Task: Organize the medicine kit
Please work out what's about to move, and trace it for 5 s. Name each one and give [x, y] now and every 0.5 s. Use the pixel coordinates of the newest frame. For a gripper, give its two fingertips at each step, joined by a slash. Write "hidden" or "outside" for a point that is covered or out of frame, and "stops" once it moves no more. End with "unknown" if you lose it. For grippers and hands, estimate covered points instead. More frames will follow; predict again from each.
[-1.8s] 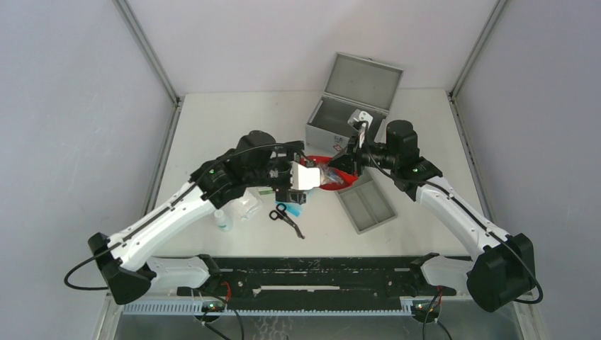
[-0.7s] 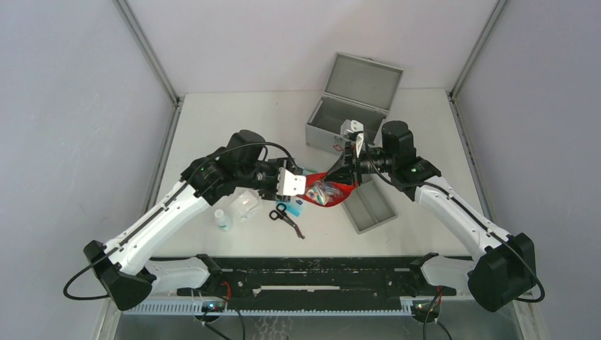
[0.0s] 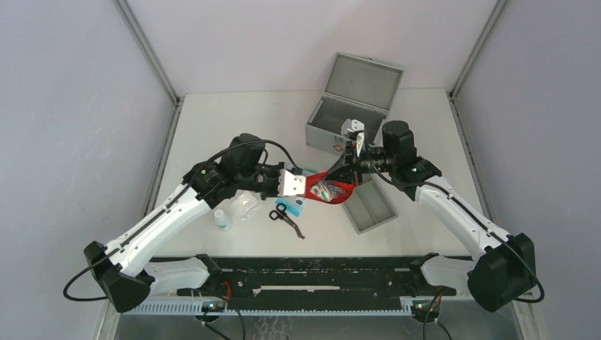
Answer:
red first aid pouch: [328, 187] [316, 175] [316, 154] [320, 149] [317, 148] [320, 150] [319, 151] [320, 150] [320, 149] [322, 158] [319, 168]
clear bag of small supplies: [326, 191] [322, 177] [321, 151] [326, 142] [319, 138] [323, 139] [322, 140] [323, 139] hidden hidden hidden
robot's left gripper: [296, 187]/[296, 187] [293, 178]/[293, 178] [297, 164]/[297, 164] [309, 159]/[309, 159] [314, 161]/[314, 161] [318, 164]/[318, 164] [319, 165]/[319, 165] [318, 164]/[318, 164] [316, 164]/[316, 164] [311, 176]/[311, 176] [306, 187]/[306, 187]
robot's right gripper: [323, 177]/[323, 176] [330, 168]/[337, 149] [332, 158]/[341, 140] [314, 168]/[319, 156] [316, 161]/[320, 153] [319, 159]/[322, 153] [318, 159]/[319, 158] [321, 154]/[322, 154] [328, 147]/[328, 146] [341, 137]/[342, 137] [342, 139]/[343, 139]

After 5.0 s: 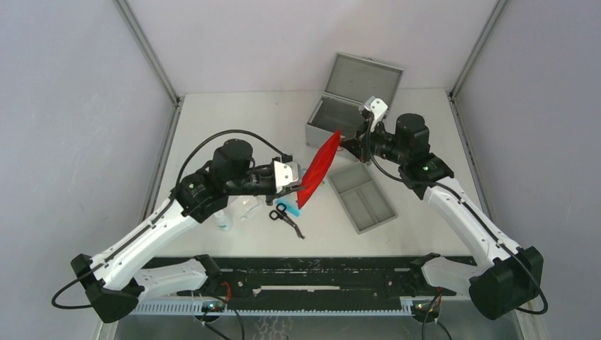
red first aid pouch: [319, 169] [315, 177] [321, 170] [327, 163] [345, 135] [352, 119] [346, 124] [345, 126] [346, 127] [346, 130] [346, 131]
robot's left gripper: [306, 188]/[306, 188] [292, 191]/[292, 191] [292, 205]/[292, 205] [291, 186]/[291, 196] [256, 132]/[279, 158] [253, 131]/[278, 155] [252, 131]/[277, 155] [253, 132]/[277, 156] [251, 132]/[276, 156] stops
robot's right gripper: [342, 140]/[342, 140] [351, 169]/[362, 144] [341, 198]/[340, 169] [345, 180]/[345, 178] [365, 132]/[366, 131] [366, 113]/[367, 113] [358, 127]/[359, 127] [355, 129]/[362, 130] [360, 124]/[373, 124] [374, 118]/[390, 116] [378, 133]/[385, 132]

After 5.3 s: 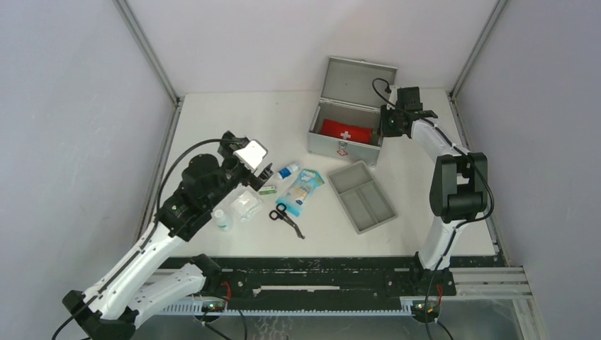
red first aid pouch: [346, 132] [337, 140] stops
silver metal medicine case: [351, 112] [342, 117] [337, 119] stops
white gauze packet: [245, 205] [245, 205] [245, 205] [245, 205] [245, 205] [245, 205] [244, 207] [243, 208] [245, 209] [253, 205] [264, 205]
robot's left gripper: [246, 139]/[271, 161] [246, 154]/[267, 175] [231, 154]/[255, 172] [221, 163]/[244, 178] [234, 181]/[252, 197] [245, 192]/[257, 208] [252, 196]/[259, 208] [250, 202]/[254, 210] [256, 207]/[257, 209] [257, 214]/[257, 214] [283, 201]/[283, 201]
robot's right gripper: [378, 134]/[383, 133] [370, 138]/[375, 137] [366, 142]/[384, 134] [359, 154]/[376, 141] [351, 178]/[366, 160] [352, 175]/[367, 156] [352, 176]/[368, 159] [353, 176]/[369, 159] [353, 176]/[368, 159] [348, 179]/[360, 160] [328, 185]/[327, 157]

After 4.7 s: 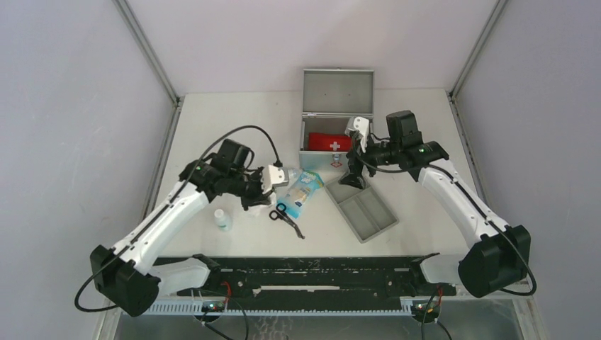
white gauze packet: [256, 203] [271, 207] [285, 210] [297, 213] [301, 212] [318, 163] [323, 131] [320, 140] stops
robot's left gripper: [270, 203]/[270, 203] [289, 207]/[289, 207] [300, 216]/[300, 216] [301, 220]/[301, 220] [301, 214]/[298, 219] [278, 160]/[277, 184] [269, 153]/[274, 179] [267, 153]/[273, 179] [265, 156]/[273, 182] [264, 157]/[272, 183] [253, 153]/[268, 178]
robot's right gripper: [338, 181]/[345, 157] [323, 193]/[317, 164] [314, 210]/[300, 180] [310, 215]/[300, 198] [312, 203]/[312, 202] [328, 155]/[328, 155] [328, 125]/[329, 125] [324, 136]/[326, 136] [323, 132]/[326, 132] [324, 129]/[332, 129] [331, 121]/[344, 119]

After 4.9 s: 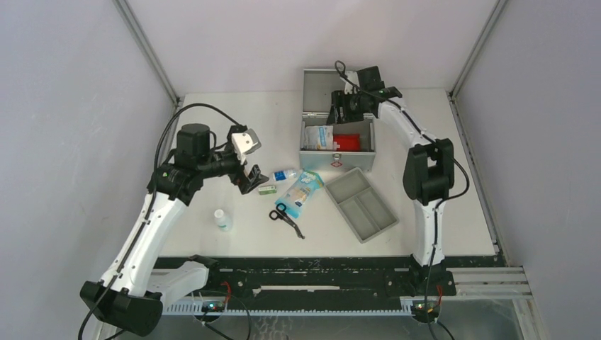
small green box: [268, 190] [268, 190] [268, 190] [268, 190] [267, 190] [267, 189] [267, 189] [267, 189] [268, 190] [273, 187] [291, 178]
robot's left gripper: [255, 152]/[268, 177] [256, 163]/[269, 186] [283, 181]/[295, 202] [292, 185]/[304, 203] [284, 185]/[294, 202] [267, 160]/[280, 175] [262, 172]/[273, 187] [266, 186]/[271, 195] [267, 189]/[269, 192] [268, 187]/[269, 189] [291, 176]/[292, 179]
robot's right gripper: [328, 123]/[341, 122] [339, 125]/[352, 121] [350, 140]/[362, 133] [363, 137]/[376, 131] [364, 137]/[376, 131] [362, 138]/[374, 132] [361, 139]/[377, 130] [359, 140]/[375, 132] [359, 141]/[374, 132] [358, 141]/[372, 133] [329, 160]/[335, 147]

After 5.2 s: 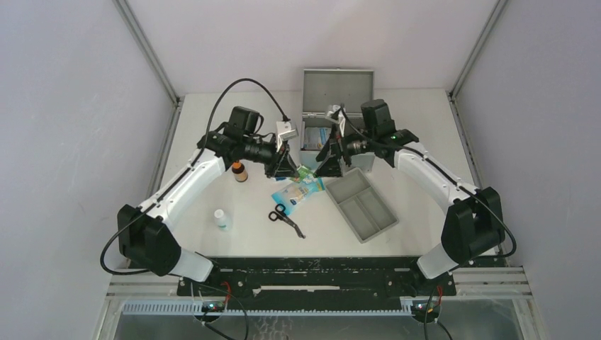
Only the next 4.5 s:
small green box: [302, 174] [305, 170] [309, 167] [320, 154] [337, 135] [343, 128] [341, 130] [344, 135] [349, 136] [349, 135]
robot's left gripper: [299, 172]/[299, 175] [305, 171]/[305, 173] [305, 169]/[306, 175] [287, 151]/[296, 168] [266, 142]/[281, 160] [262, 143]/[277, 162] [261, 145]/[276, 164] [261, 144]/[276, 164] [260, 146]/[275, 166] [261, 161]/[274, 182]
robot's right gripper: [315, 173]/[317, 158] [308, 175]/[308, 167] [310, 170]/[310, 168] [325, 151]/[325, 150] [344, 129]/[346, 129] [340, 128]/[343, 128] [340, 133]/[343, 133] [341, 132]/[347, 133] [344, 122]/[353, 122] [350, 117]/[364, 114]

